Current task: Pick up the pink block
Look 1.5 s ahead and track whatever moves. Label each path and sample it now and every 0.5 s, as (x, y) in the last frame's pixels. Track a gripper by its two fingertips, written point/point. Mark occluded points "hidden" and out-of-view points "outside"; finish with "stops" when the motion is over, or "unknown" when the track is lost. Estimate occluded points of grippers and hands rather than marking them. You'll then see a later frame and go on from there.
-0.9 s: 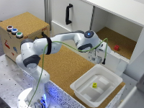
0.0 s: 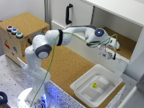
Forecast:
gripper: (114, 47)/(105, 45) (119, 49)/(111, 47) (119, 49)/(110, 47) (120, 49)/(112, 46)

